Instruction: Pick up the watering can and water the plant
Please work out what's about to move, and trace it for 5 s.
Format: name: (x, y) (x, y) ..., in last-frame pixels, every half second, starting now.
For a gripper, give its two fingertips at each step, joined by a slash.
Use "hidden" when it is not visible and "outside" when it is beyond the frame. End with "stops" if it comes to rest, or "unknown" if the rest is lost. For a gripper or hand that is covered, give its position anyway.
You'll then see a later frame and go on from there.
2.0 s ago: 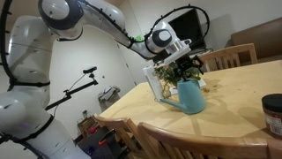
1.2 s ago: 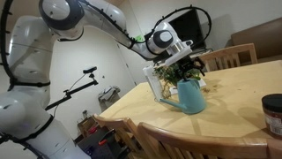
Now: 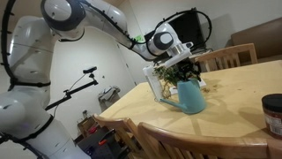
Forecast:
teal watering can: (190, 98) (189, 97) (189, 97) (191, 94) (193, 92) (202, 95) (207, 98) (205, 97) (201, 96) (201, 95) (202, 99)
gripper: (201, 81)/(191, 84) (197, 83)/(194, 84) (197, 83)/(194, 84) (195, 83)/(192, 83) (199, 81)/(196, 82) (209, 83)/(206, 83) (210, 83)/(207, 84) (209, 84)/(207, 85) (202, 87)/(200, 87) (209, 89)/(207, 88) (212, 94)/(209, 93)

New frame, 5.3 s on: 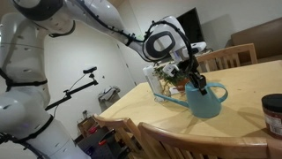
teal watering can: (203, 101) (198, 102) (192, 103) (187, 101) (195, 103) (194, 104) (192, 105) (194, 105) (198, 104) (200, 102) (198, 87)
gripper: (206, 93)/(204, 92) (205, 93)/(203, 92) (192, 98)/(190, 97) (190, 99)/(189, 97) (196, 101)/(195, 99) (196, 101)/(195, 99) (193, 103)/(193, 101) (193, 104)/(193, 102) (203, 102)/(202, 99) (197, 103)/(197, 101) (191, 90)/(192, 87)

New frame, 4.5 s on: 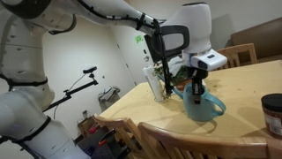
teal watering can: (200, 103) (198, 88) (206, 86) (219, 91) (221, 94) (216, 96) (212, 99) (205, 102) (204, 103) (202, 104) (201, 105)
gripper: (199, 103)/(199, 101) (190, 91)/(191, 88) (208, 85)/(209, 83) (222, 91)/(222, 88) (211, 96)/(212, 93) (206, 92)/(207, 89) (204, 96)/(205, 93) (196, 101)/(198, 99) (194, 102)/(197, 97) (189, 101)/(197, 91) (183, 96)/(189, 85)

